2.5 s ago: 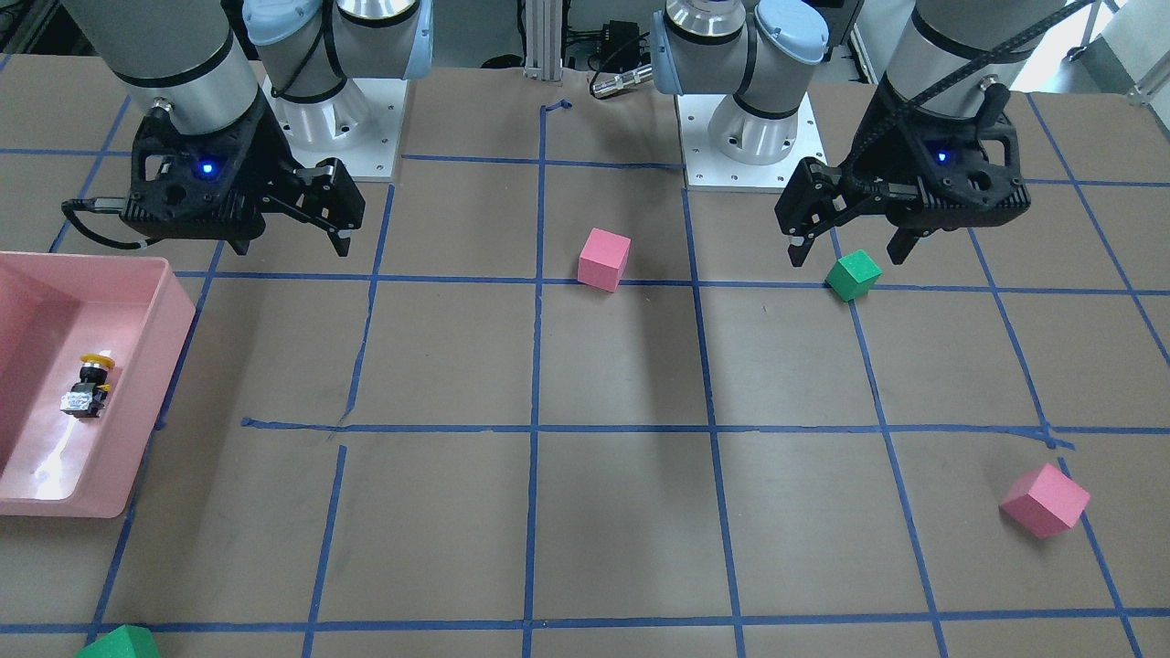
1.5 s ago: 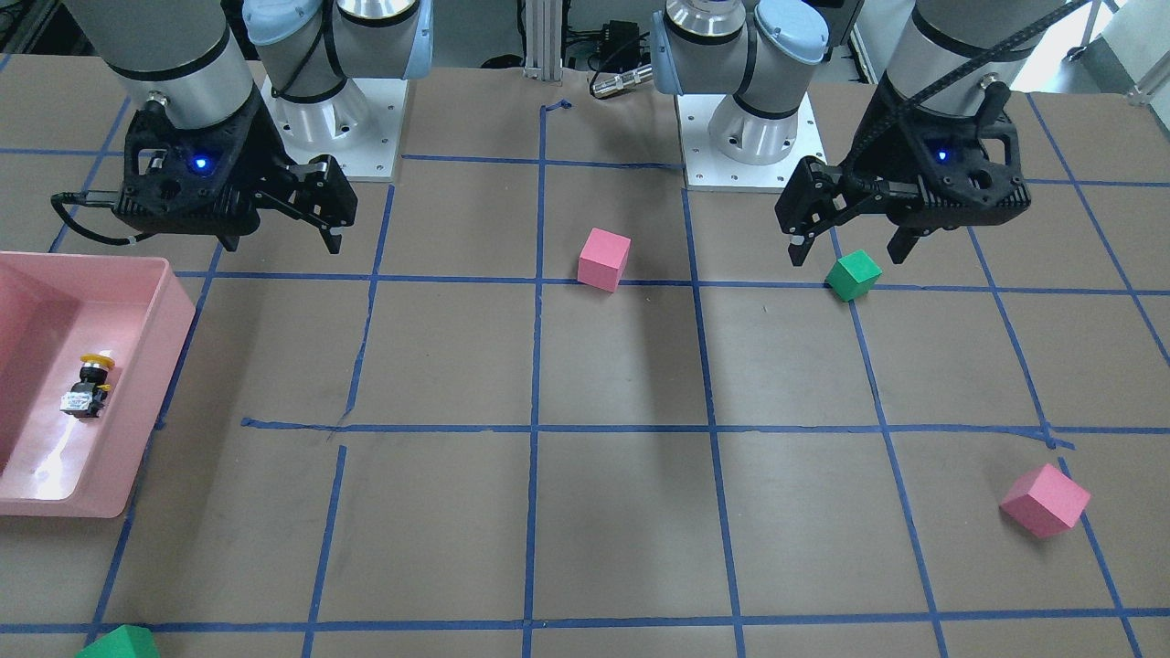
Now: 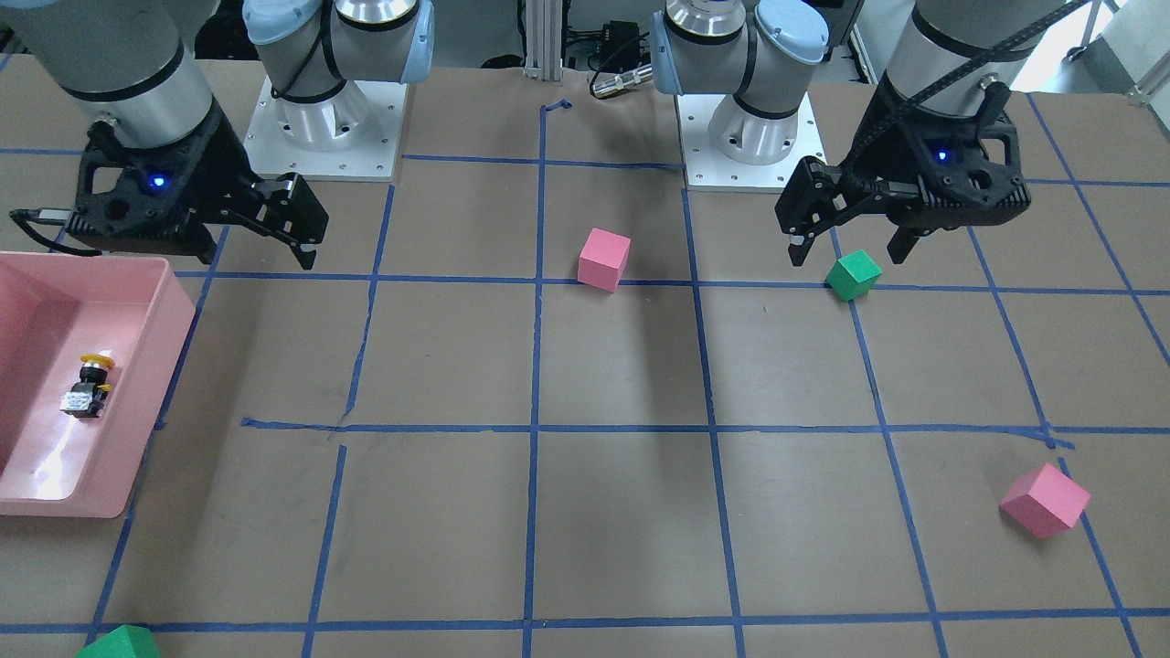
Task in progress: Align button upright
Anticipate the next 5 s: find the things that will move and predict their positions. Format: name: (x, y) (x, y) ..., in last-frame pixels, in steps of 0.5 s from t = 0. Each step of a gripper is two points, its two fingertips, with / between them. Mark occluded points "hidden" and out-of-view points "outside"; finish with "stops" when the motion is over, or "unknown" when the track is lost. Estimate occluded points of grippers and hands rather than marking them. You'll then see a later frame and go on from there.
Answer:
robot's right gripper: (303, 264)/(213, 258) (173, 315)/(85, 298) (107, 369)/(18, 346) (74, 375)/outside (67, 370)/outside (93, 382)/(30, 362) (106, 387)/(48, 369) (108, 375)/(80, 367) (73, 364)/(52, 358) (27, 352)/(26, 351) (55, 366)/(20, 358)

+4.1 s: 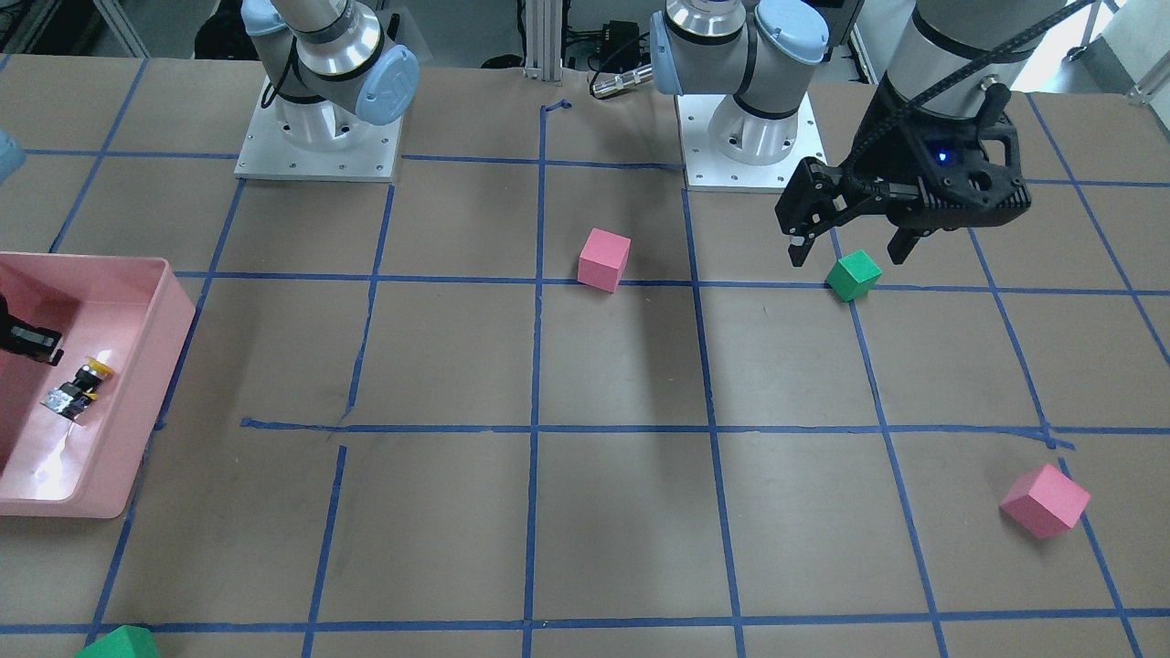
yellow-capped push button: (77, 389) (77, 389) (77, 389) (77, 389) (77, 389) (77, 389) (77, 389) (63, 388) (29, 386) (33, 390) (175, 421)
robot's left gripper: (892, 254)/(799, 259) (892, 254)/(799, 259) (892, 254)/(799, 259) (892, 255)/(799, 260) (892, 255)/(799, 260) (893, 255)/(800, 260) (907, 255)/(815, 262) (907, 251)/(815, 258) (902, 243)/(811, 252) (884, 243)/(795, 255) (861, 246)/(770, 255)
robot's right gripper: (60, 359)/(45, 355) (27, 354)/(24, 353) (62, 363)/(12, 352) (93, 368)/(26, 353) (115, 371)/(50, 358) (127, 369)/(64, 357) (128, 368)/(69, 356) (114, 365)/(86, 358) (97, 355)/(69, 349) (40, 348)/(9, 341) (116, 385)/(78, 383)

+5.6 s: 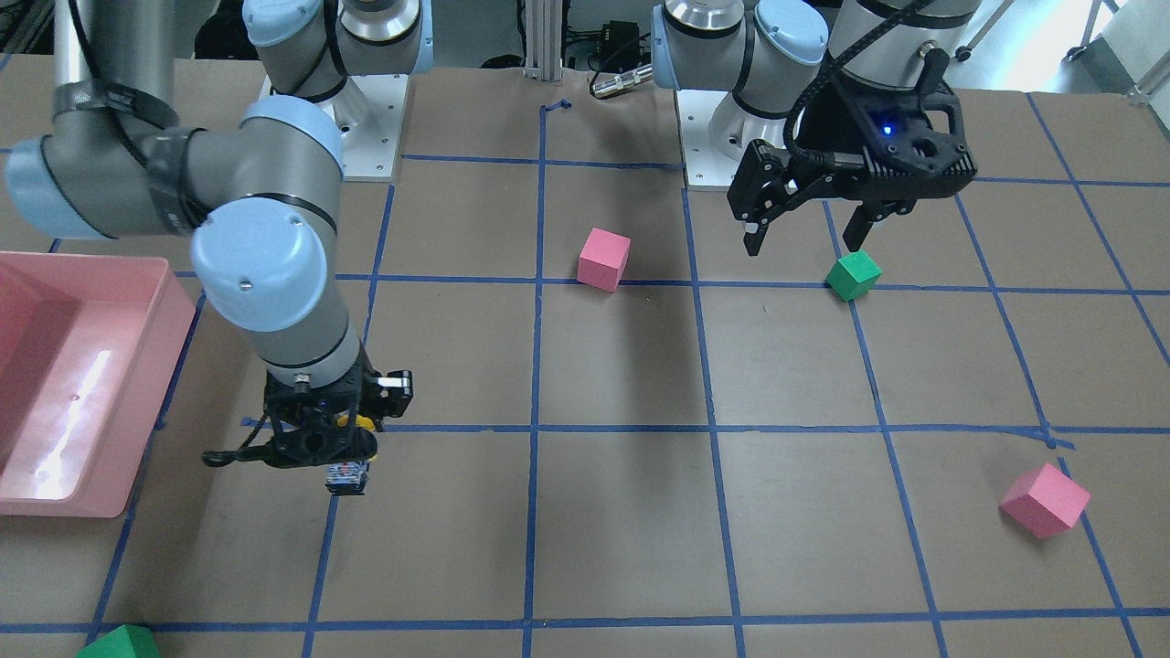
yellow-capped push button: (353, 459) (442, 474) (531, 489) (548, 487) (548, 481) stops
robot's left gripper: (846, 245)/(754, 251) (847, 247)/(754, 251) (845, 251)/(751, 252) (836, 250)/(746, 251) (835, 243)/(746, 249) (830, 283)/(744, 291) (809, 302)/(724, 312) (766, 307)/(687, 314) (730, 324)/(657, 328) (700, 331)/(631, 336) (668, 340)/(606, 343)
robot's right gripper: (372, 420)/(337, 424) (481, 442)/(449, 447) (552, 454)/(522, 461) (564, 449)/(536, 456) (559, 443)/(531, 449) (561, 439)/(526, 447) (571, 418)/(506, 439) (500, 384)/(427, 399) (382, 325)/(294, 333) (362, 294)/(270, 303) (337, 290)/(243, 295)

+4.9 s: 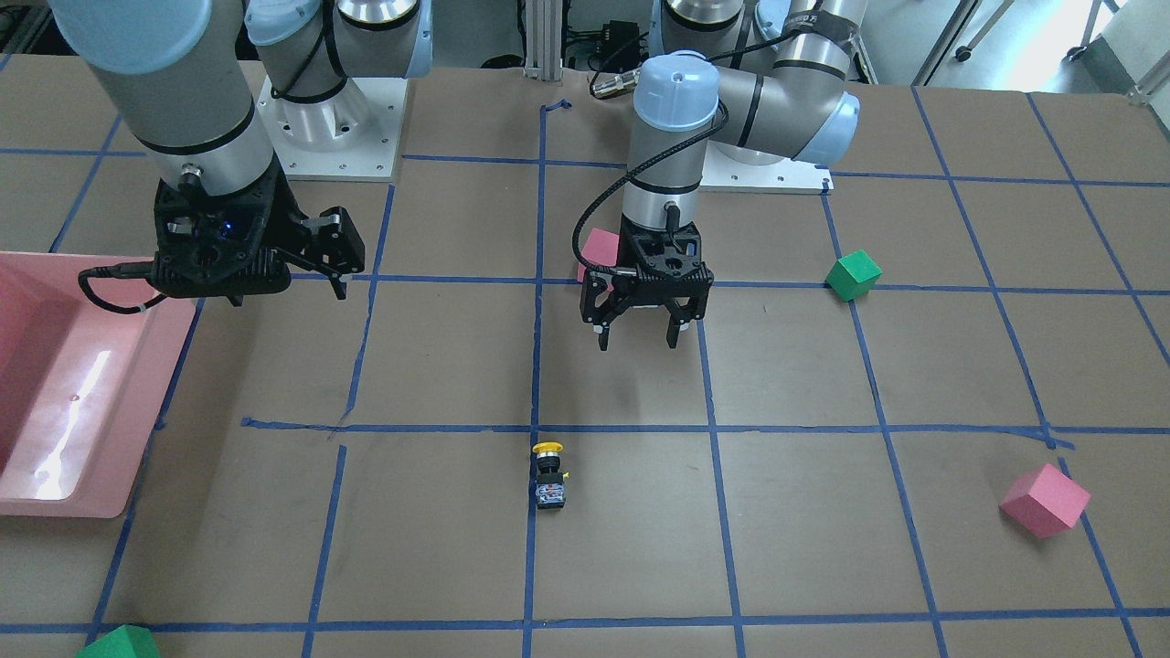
yellow-capped push button: (548, 477) (548, 477) (548, 477) (548, 477) (548, 477) (548, 477) (547, 477) (546, 477) (543, 474) (538, 463) (532, 441)
robot's left gripper: (672, 338)/(609, 342) (641, 370)/(582, 372) (617, 416)/(556, 415) (614, 438)/(553, 435) (603, 443)/(543, 442) (593, 447)/(535, 445) (584, 449)/(532, 447) (572, 452)/(543, 451) (564, 454)/(534, 452) (565, 436)/(533, 434) (564, 389)/(535, 394)
robot's right gripper: (340, 291)/(246, 297) (317, 279)/(222, 282) (312, 269)/(217, 271) (314, 265)/(220, 267) (315, 259)/(221, 262) (312, 259)/(218, 262) stops

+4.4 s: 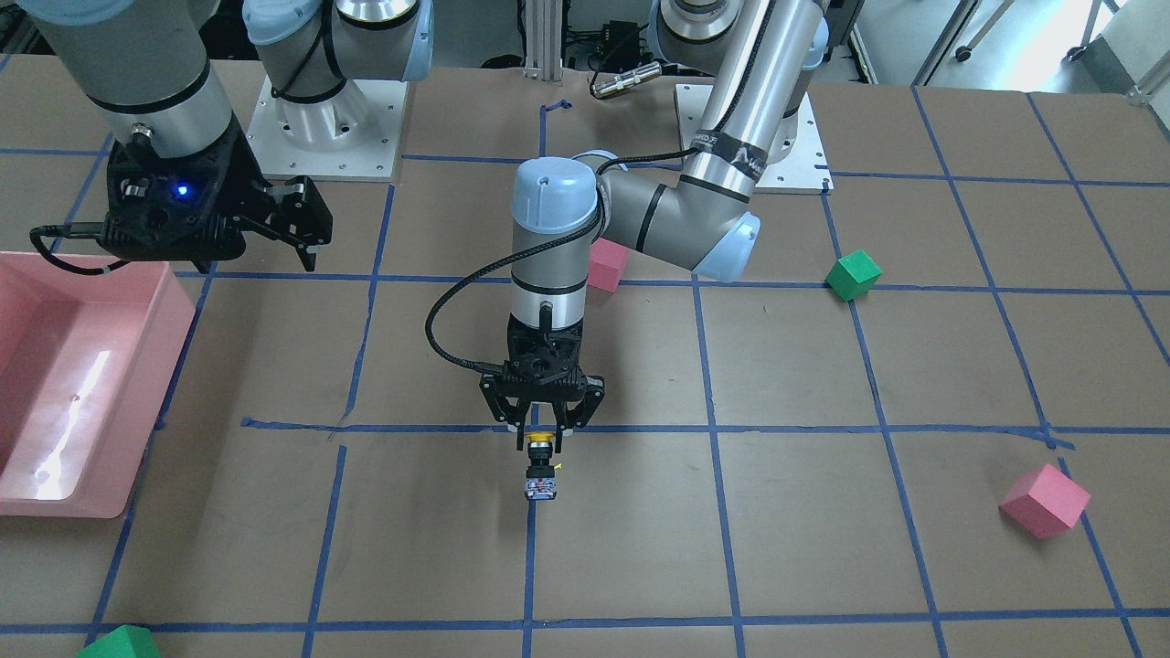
yellow-capped push button: (539, 468) (533, 446) (527, 423) (521, 401) (528, 400) (529, 404) (530, 409) (530, 413) stops
robot's left gripper: (562, 443)/(531, 441) (570, 400)/(539, 402) (540, 368)/(517, 383) (532, 376)/(515, 398) (538, 375)/(524, 398) (536, 379)/(521, 402) (540, 385)/(525, 408) (542, 383)/(524, 411) (578, 379)/(539, 428) (629, 351)/(573, 383) (696, 286)/(621, 293)

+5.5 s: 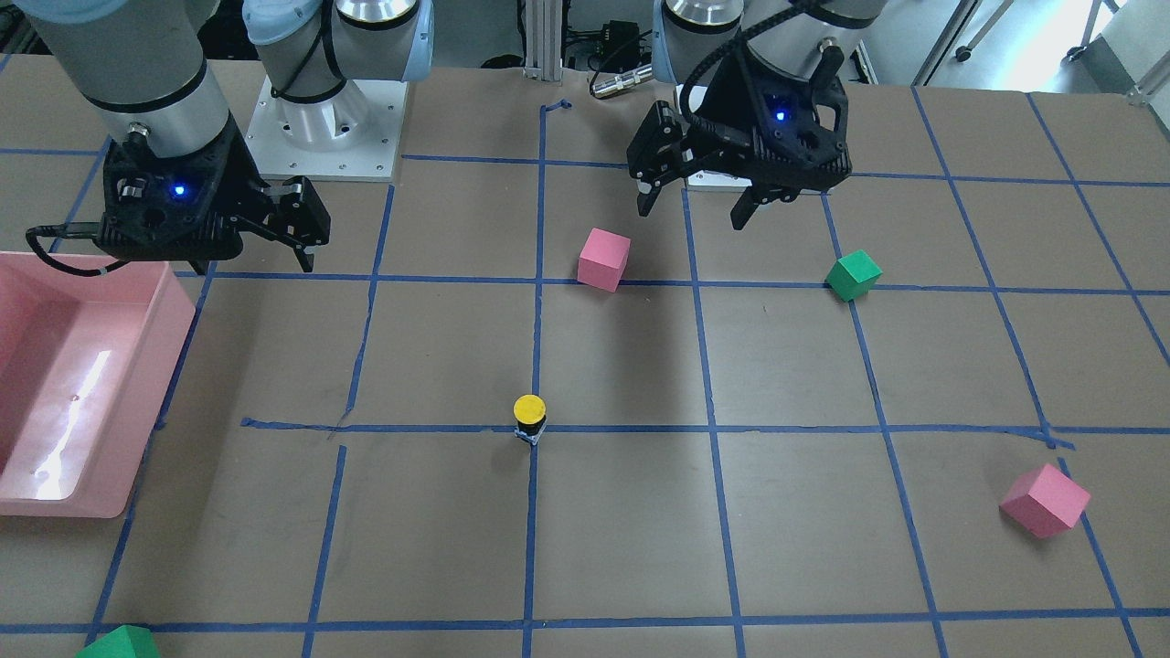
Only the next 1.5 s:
robot's left gripper: (731, 224)/(644, 214) (792, 210)/(698, 191) (809, 241)/(716, 228) (831, 250)/(740, 241)

